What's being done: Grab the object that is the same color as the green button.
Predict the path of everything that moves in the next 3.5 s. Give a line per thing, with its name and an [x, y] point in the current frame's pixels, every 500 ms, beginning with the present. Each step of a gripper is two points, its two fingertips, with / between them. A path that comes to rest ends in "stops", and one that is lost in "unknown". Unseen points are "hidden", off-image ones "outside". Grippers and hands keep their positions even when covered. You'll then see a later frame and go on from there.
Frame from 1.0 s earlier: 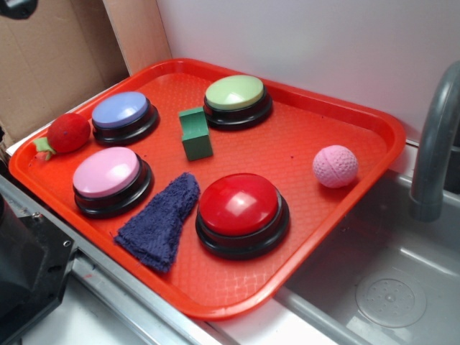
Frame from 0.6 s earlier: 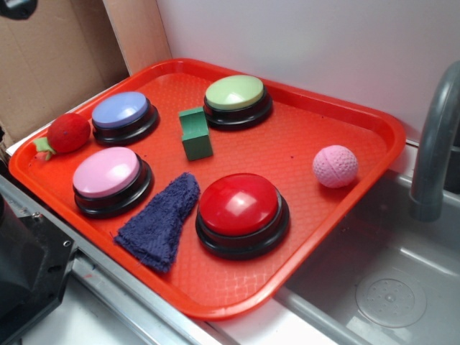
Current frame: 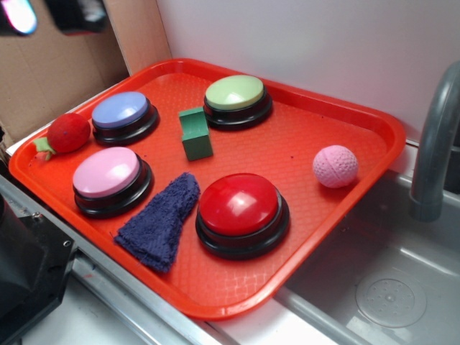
green wooden block: [195, 134] [195, 134] [195, 134] [195, 134] [195, 135] [191, 128] [172, 84] [159, 68]
robot's right gripper: [36, 42]/[93, 38] [115, 84]/[177, 66] [156, 132]/[210, 112] [169, 155]/[221, 137] [183, 158]/[226, 142] [180, 157]/[219, 144] [154, 103]/[197, 103] [141, 70]/[178, 82]

